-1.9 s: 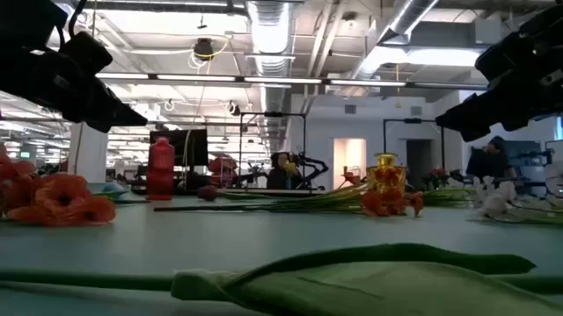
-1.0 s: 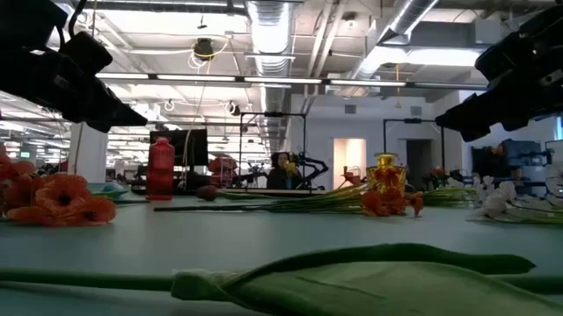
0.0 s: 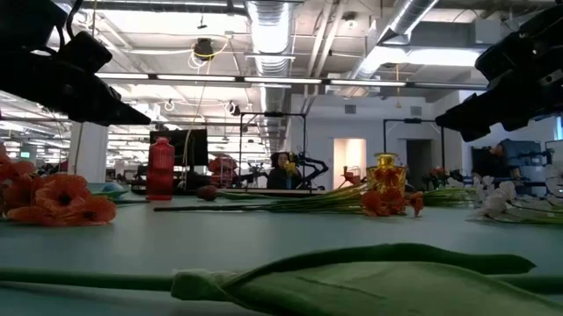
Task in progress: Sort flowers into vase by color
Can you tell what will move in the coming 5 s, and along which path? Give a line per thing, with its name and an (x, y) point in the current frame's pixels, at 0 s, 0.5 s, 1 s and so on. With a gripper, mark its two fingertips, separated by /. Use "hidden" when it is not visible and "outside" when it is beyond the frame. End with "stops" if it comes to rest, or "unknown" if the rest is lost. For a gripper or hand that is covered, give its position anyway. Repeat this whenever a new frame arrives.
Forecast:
white flower bunch: (523, 202) (523, 202) (523, 202) (523, 202) (523, 202) (523, 202) (523, 199) (442, 114) (398, 72) (368, 46) (357, 36)
robot's left gripper: (148, 123)/(148, 123) (155, 109)/(155, 109) (169, 73)/(169, 72) (187, 69)/(190, 66) (197, 71)/(197, 67) (197, 63)/(196, 59) (198, 70)/(196, 67) (198, 80)/(196, 77) (198, 84)/(196, 83) (194, 89)/(198, 88) (194, 83)/(198, 79)
robot's right gripper: (445, 119)/(435, 126) (437, 111)/(428, 117) (412, 76)/(410, 87) (480, 106)/(489, 120) outside outside outside (494, 139)/(496, 142) (370, 59)/(370, 60) (351, 54)/(351, 54) (363, 59)/(363, 59)

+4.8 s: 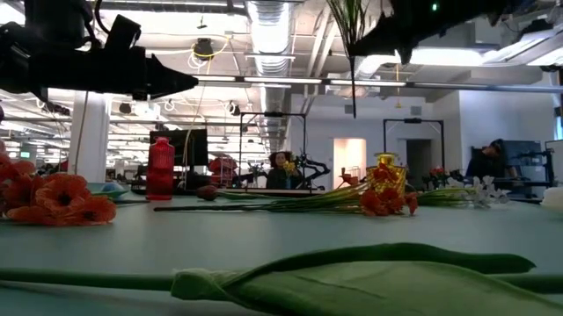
white flower bunch: (350, 31) (367, 43) (378, 54) (376, 57) (379, 62) (374, 92) (369, 116) (368, 114) (368, 114) (365, 114) (363, 112)
robot's left gripper: (194, 86)/(198, 83) (197, 77)/(201, 69) (198, 97)/(202, 92) stops
robot's right gripper: (349, 56)/(350, 56) (378, 70)/(378, 71) (375, 96)/(376, 97) (376, 96)/(377, 96) (382, 105)/(383, 106) (379, 124)/(383, 127) (394, 129)/(404, 140) (439, 132)/(456, 144) (416, 159)/(419, 157) (433, 197)/(432, 187) (446, 205)/(446, 202)

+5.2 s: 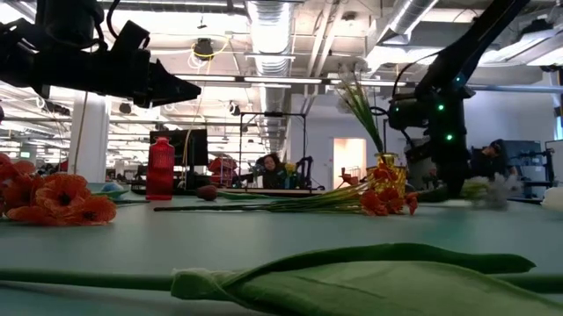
white flower bunch: (467, 190) (475, 121) (478, 66) (468, 40) (450, 33) (431, 26) (417, 17) (431, 37) (420, 56) (408, 75) (405, 83)
robot's right gripper: (457, 194)/(457, 193) (462, 117)/(461, 116) (460, 54)/(460, 53) (450, 45)/(449, 44) (457, 18)/(457, 17) (444, 20)/(444, 19) (442, 5)/(441, 4) (442, 33)/(441, 32) (422, 54)/(421, 53) (419, 56)/(418, 55) (419, 57)/(418, 57)

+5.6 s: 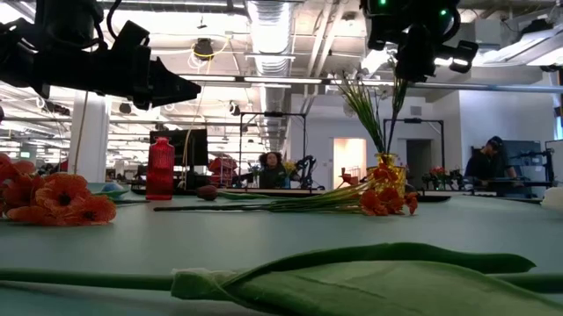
white flower bunch: (400, 93) (400, 98) (400, 103) (399, 108) stops
white tulip: (553, 198) (553, 198) (553, 198) (553, 198) (553, 198) (553, 198) (553, 198) (553, 198) (553, 198) (537, 202) (486, 156)
robot's left gripper: (197, 95)/(201, 91) (197, 96)/(201, 91) (197, 96)/(201, 91) (197, 96)/(201, 91) (197, 96)/(201, 91) (198, 96)/(201, 92) (199, 84)/(202, 79) stops
robot's right gripper: (408, 71)/(407, 70) (411, 80)/(406, 78) (411, 86)/(403, 83) (407, 101)/(391, 89) (414, 117)/(417, 114) (526, 102)/(542, 101) outside outside outside outside (530, 181)/(530, 181)

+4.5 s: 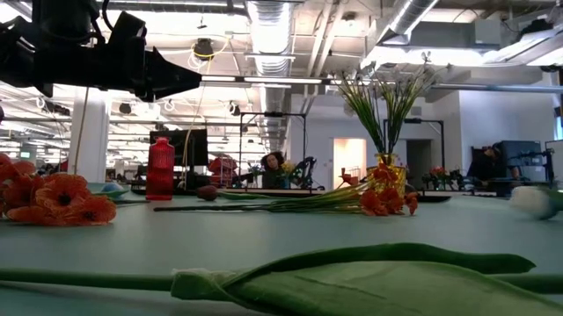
white tulip: (537, 202) (486, 156) (437, 97) (429, 53) (440, 40) (398, 25) (377, 57) (372, 57) (374, 55) (377, 62) (381, 77)
robot's right gripper: outside (530, 181)/(530, 181) (436, 103)/(437, 103) outside outside outside outside (364, 43)/(364, 43) (370, 58)/(370, 58) (374, 68)/(374, 68) (379, 88)/(380, 88)

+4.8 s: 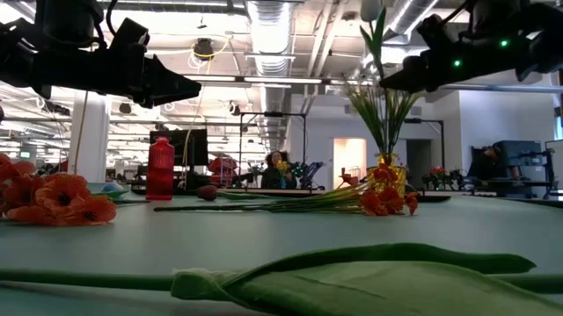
white tulip: (378, 70) (386, 86) (406, 92) (412, 93) (417, 94) (422, 93) stops
light blue tulip: (91, 190) (91, 190) (91, 190) (91, 190) (91, 190) (91, 190) (91, 190) (91, 190) (97, 191) (101, 191) (123, 187)
robot's left gripper: (199, 93)/(201, 88) (199, 93)/(201, 88) (199, 93)/(201, 88) (199, 92)/(201, 87) (203, 69)/(193, 56) (196, 76)/(185, 56) (141, 157)/(150, 149) (76, 190)/(94, 187) (74, 206)/(89, 212) (81, 206)/(96, 210) (93, 203)/(96, 204)
robot's right gripper: (379, 85)/(379, 85) (382, 95)/(383, 95) (383, 108)/(391, 110) (395, 111)/(408, 114) (424, 103)/(442, 119) (345, 49)/(360, 81) (300, 53)/(315, 79) (287, 41)/(298, 64) outside/(312, 36) outside/(325, 29) outside/(338, 14)

